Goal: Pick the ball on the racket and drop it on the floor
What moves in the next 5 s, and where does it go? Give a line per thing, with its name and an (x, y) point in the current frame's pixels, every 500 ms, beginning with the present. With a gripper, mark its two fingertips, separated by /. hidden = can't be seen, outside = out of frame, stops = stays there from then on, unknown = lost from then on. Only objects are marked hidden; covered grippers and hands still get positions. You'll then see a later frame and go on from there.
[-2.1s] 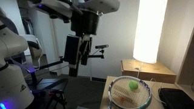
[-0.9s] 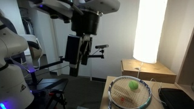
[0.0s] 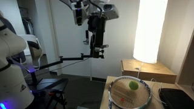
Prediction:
gripper: (96, 58)/(92, 57) (105, 55)/(95, 53) (112, 53)/(101, 52) (116, 54)/(105, 53) (116, 54)/(105, 53) (117, 54)/(105, 53) (121, 50)/(109, 50) (127, 42)/(115, 43) (127, 42)/(115, 43) (127, 42)/(115, 43) (128, 47)/(115, 47)

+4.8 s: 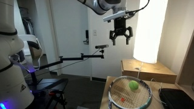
gripper: (127, 45)/(115, 45) (129, 50)/(117, 50) (139, 39)/(126, 43) (138, 38)/(125, 42) (138, 40)/(126, 43) (139, 49)/(127, 50) (140, 59)/(128, 58) (137, 68)/(125, 66) (138, 73)/(126, 69) (140, 77)/(128, 72) (140, 76)/(128, 72)

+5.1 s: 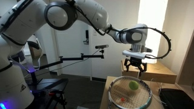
gripper: (140, 76)/(128, 72) (140, 78)/(128, 74) (140, 86)/(128, 81) (139, 89)/(128, 83) (139, 89)/(128, 83) (138, 89)/(126, 83) (139, 88)/(127, 84) (143, 86)/(130, 83) (143, 86)/(130, 83) (141, 87)/(128, 83) (141, 87)/(128, 83)

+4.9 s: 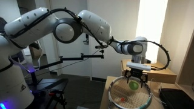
green tennis ball: (134, 85) (135, 86) (135, 81) (130, 74) (129, 73) (128, 73) (128, 73) (127, 73) (124, 71) (125, 68) (125, 68)
gripper: (141, 87)/(128, 83) (139, 88)/(130, 85) (139, 83)/(130, 81) (134, 74)/(126, 74) (134, 72)/(126, 73) (132, 73)/(125, 74) (132, 73)/(125, 74) (131, 73)/(124, 74) (128, 71)/(121, 71) (129, 68)/(122, 69) (128, 68)/(122, 69)

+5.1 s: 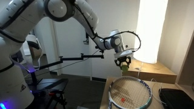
green tennis ball: (125, 68) (124, 68) (124, 68) (123, 67) (122, 65) (122, 65) (122, 65) (121, 68) (121, 76) hidden hidden
gripper: (128, 68)/(122, 69) (128, 68)/(122, 69) (128, 68)/(122, 69) (127, 67)/(121, 69) (126, 65)/(120, 66) (125, 64)/(119, 66) (125, 65)/(119, 66) (125, 65)/(119, 67) (125, 65)/(117, 67) stops

